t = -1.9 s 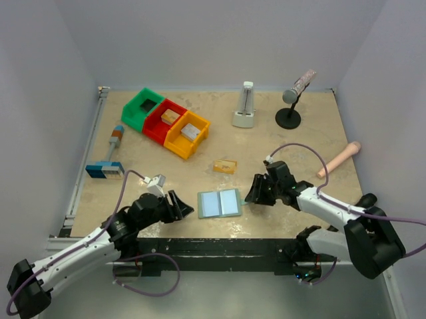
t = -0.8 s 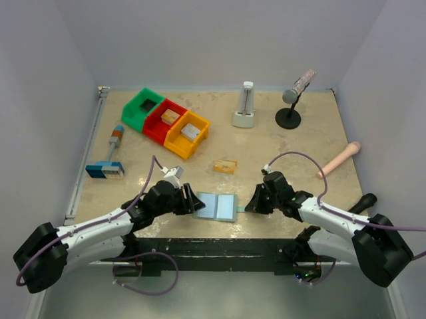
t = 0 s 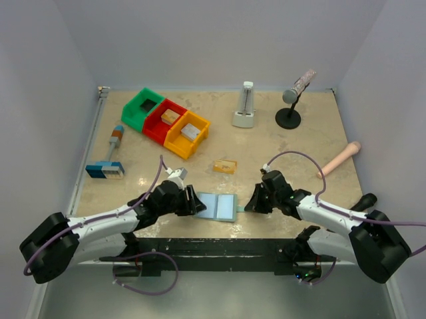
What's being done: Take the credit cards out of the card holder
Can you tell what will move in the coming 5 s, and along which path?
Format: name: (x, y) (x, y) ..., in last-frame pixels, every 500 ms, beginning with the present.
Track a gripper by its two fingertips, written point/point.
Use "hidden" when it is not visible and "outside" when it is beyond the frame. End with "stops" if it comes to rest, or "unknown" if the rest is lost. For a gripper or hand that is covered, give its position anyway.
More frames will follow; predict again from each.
robot's left gripper: (197, 208)/(206, 207) (200, 209)/(208, 208) (197, 204)/(205, 204) (200, 207)/(208, 206) (201, 209)/(209, 208) (208, 210)/(216, 210) (221, 206)/(228, 207) (212, 199)/(220, 201) (197, 207)/(207, 207) (200, 209)/(209, 209) (208, 207)/(216, 208)

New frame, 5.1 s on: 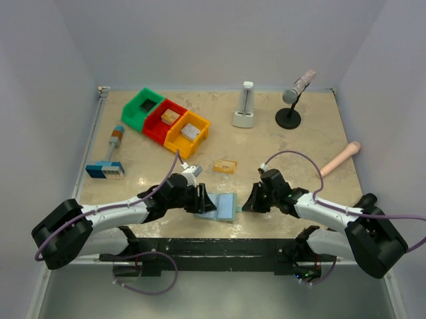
robot's left gripper: (208, 207)/(216, 207) (199, 206)/(209, 207) (200, 208)/(210, 208) (211, 210)/(219, 211) (220, 207)/(227, 209) (228, 204)/(236, 206) (204, 201)/(216, 203) (199, 206)/(212, 207) (203, 207)/(215, 208) (214, 212)/(224, 213) (222, 207)/(232, 209)

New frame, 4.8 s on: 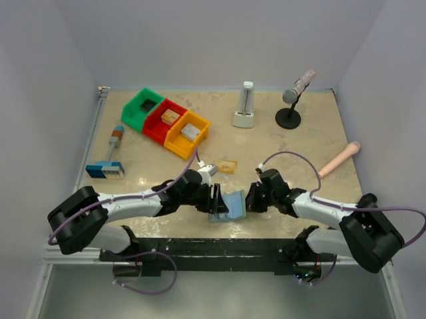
teal card holder: (227, 206) (218, 205) (218, 205) (219, 207) (215, 207) stops
robot's left gripper: (219, 208)/(229, 210) (225, 207)/(234, 210) (221, 207)/(231, 209) (218, 204)/(227, 207) (210, 210)/(220, 212) (210, 204)/(221, 206) (201, 196)/(221, 201) (203, 201)/(221, 207) (208, 201)/(226, 207) (209, 202)/(226, 207) (206, 199)/(224, 205)

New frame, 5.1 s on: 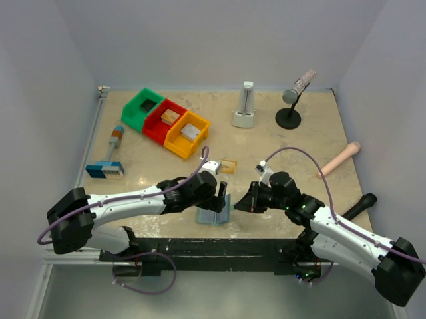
teal card holder: (214, 209) (214, 210) (214, 210) (214, 211) (214, 211) (215, 212) (217, 212) (220, 213) stops
robot's left gripper: (207, 198)/(225, 204) (207, 200)/(225, 205) (207, 201)/(225, 207) (209, 202)/(227, 208) (210, 203)/(227, 209) (208, 202)/(225, 207) (201, 196)/(220, 202) (196, 199)/(214, 203) (201, 206)/(209, 208) (208, 210)/(209, 210) (205, 211)/(206, 211)
robot's right gripper: (235, 207)/(235, 207) (235, 207)/(235, 207) (234, 208)/(234, 208) (234, 209)/(234, 209) (234, 209)/(234, 209) (234, 209)/(234, 209) (238, 209)/(238, 209) (244, 207)/(251, 208) (220, 209)/(226, 209) (217, 213)/(222, 214) (216, 213)/(221, 214)

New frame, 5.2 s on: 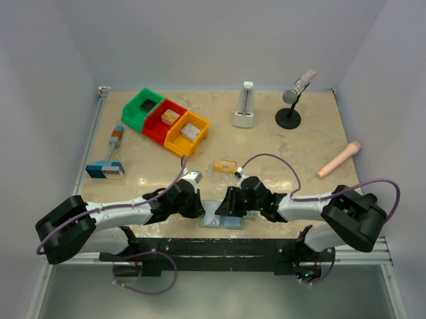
silver credit card: (212, 214) (212, 213) (212, 214) (211, 214) (211, 213) (211, 213) (212, 214) (214, 214) (220, 213) (230, 208) (229, 218)
robot's left gripper: (205, 212)/(205, 212) (206, 211)/(206, 211) (205, 211)/(205, 211) (203, 212)/(203, 212) (203, 211)/(203, 211) (203, 210)/(203, 210) (203, 210)/(203, 210) (202, 211)/(202, 211) (202, 211)/(202, 211) (198, 208)/(203, 208) (200, 194)/(209, 202)
robot's right gripper: (216, 213)/(220, 214) (215, 215)/(219, 216) (215, 215)/(219, 216) (214, 214)/(218, 215) (212, 213)/(216, 215) (214, 215)/(215, 215) (214, 213)/(214, 213) (218, 213)/(218, 213) (222, 212)/(222, 212) (233, 207)/(233, 207) (231, 210)/(231, 210)

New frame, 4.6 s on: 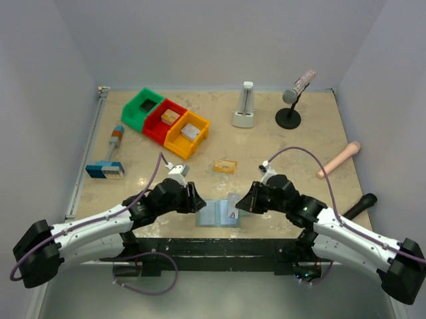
silver credit card: (233, 206) (227, 223) (222, 232) (220, 233) (216, 209) (214, 196) (218, 194) (230, 185) (247, 171) (252, 169) (252, 171)
robot's left gripper: (196, 202)/(206, 202) (203, 198)/(208, 209) (211, 216)/(210, 229) (210, 227)/(210, 227) (203, 205)/(203, 205) (204, 196)/(204, 196) (203, 196)/(204, 196) (178, 182)/(185, 187) (181, 194)/(191, 199) (185, 200)/(196, 207) (186, 202)/(197, 209)
robot's right gripper: (237, 205)/(237, 205) (231, 220)/(231, 220) (225, 230)/(225, 230) (223, 232)/(223, 229) (228, 220)/(233, 212) (221, 207)/(225, 203) (220, 202)/(220, 202) (251, 176)/(251, 176) (254, 173)/(254, 173) (256, 170)/(256, 170) (256, 171)/(260, 173)

